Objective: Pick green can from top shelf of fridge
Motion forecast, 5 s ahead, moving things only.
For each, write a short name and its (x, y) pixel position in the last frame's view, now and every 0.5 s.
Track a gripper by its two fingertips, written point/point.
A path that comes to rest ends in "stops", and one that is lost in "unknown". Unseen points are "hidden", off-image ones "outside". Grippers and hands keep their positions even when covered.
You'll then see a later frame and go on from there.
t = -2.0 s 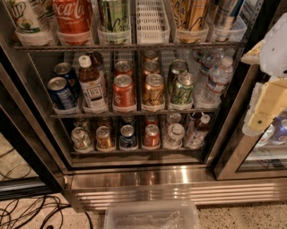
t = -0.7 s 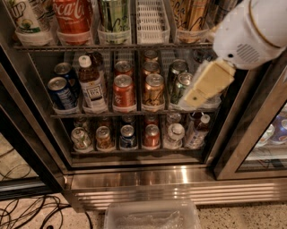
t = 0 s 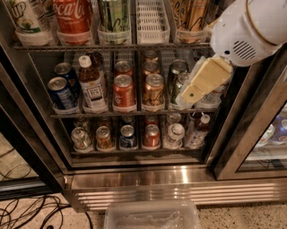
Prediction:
robot gripper: (179, 104)/(205, 30) (146, 101)/(183, 32) (119, 90)/(168, 29) (95, 75)/(156, 23) (86, 66)/(156, 21) (85, 61)/(164, 19) (83, 55)/(171, 18) (92, 47)/(185, 15) (80, 42)/(175, 11) (67, 39)/(160, 9) (65, 33)/(148, 5)

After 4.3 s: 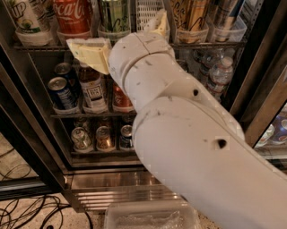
robot gripper: (68, 42)/(163, 11) (66, 35)/(152, 7) (64, 29)/(141, 3) (67, 21)/(134, 0) (74, 16)/(134, 0) (78, 14)/(134, 0) (84, 13)/(135, 0) (91, 13)/(136, 0) (93, 12)/(137, 0) (91, 12)/(133, 0) (90, 14)/(131, 1)

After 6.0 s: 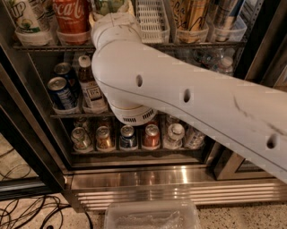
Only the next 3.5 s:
green can: (112, 17) (112, 17) hidden hidden hidden (129, 48) (127, 60) (125, 78)
robot gripper: (92, 13)/(127, 2) (92, 9)/(127, 1) (91, 0)/(130, 0) (91, 0)/(133, 0) (97, 17)/(139, 13) (106, 42)/(146, 33) (109, 62)/(146, 50) (108, 80)/(142, 67)

